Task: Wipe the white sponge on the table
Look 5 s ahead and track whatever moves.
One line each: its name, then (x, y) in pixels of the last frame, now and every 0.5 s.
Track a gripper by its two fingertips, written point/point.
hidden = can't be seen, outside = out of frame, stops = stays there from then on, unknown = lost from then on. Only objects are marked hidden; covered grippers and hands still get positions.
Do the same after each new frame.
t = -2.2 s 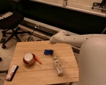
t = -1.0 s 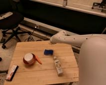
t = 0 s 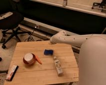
robot's right gripper: (50, 40)/(47, 45) (50, 40)/(47, 45) (49, 45)/(46, 50) (51, 47)/(48, 52) (50, 46)/(48, 51) (51, 48)/(49, 53) (51, 48)/(49, 53) (51, 47)/(49, 53) (49, 49)/(48, 55) (50, 48)/(48, 57) (51, 48)/(48, 57)

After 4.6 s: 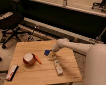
blue sponge: (49, 53) (49, 53) (49, 52) (49, 52) (49, 52) (49, 51) (49, 51) (47, 50) (46, 49) (47, 47) (49, 46)
robot's right gripper: (50, 48)/(48, 57) (51, 48)/(48, 57) (51, 50)/(49, 56) (50, 51)/(49, 54) (50, 51)/(49, 53) (50, 51)/(49, 53) (50, 50)/(50, 52) (48, 49)/(48, 51) (47, 47)/(46, 50) (47, 46)/(47, 48) (49, 46)/(49, 48)

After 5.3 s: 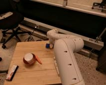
blue sponge: (50, 46) (53, 46) (54, 46) (55, 47) (55, 49) (54, 51) (49, 52) (46, 52) (44, 50) (44, 49) hidden
robot's right gripper: (51, 45)/(51, 48) (54, 45)/(53, 47) (56, 45)/(55, 48) (56, 47)/(56, 49) (57, 48)/(56, 51) (55, 50)/(55, 52) (50, 50)/(51, 53) (46, 50)/(47, 52) (44, 48)/(45, 51) (45, 46)/(46, 48) (46, 45)/(47, 47)

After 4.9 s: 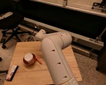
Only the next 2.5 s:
robot's right gripper: (46, 45)/(47, 48) (48, 44)/(49, 46) (52, 44)/(52, 46) (55, 45)/(55, 47) (58, 47)/(58, 49) (60, 48)/(60, 51)

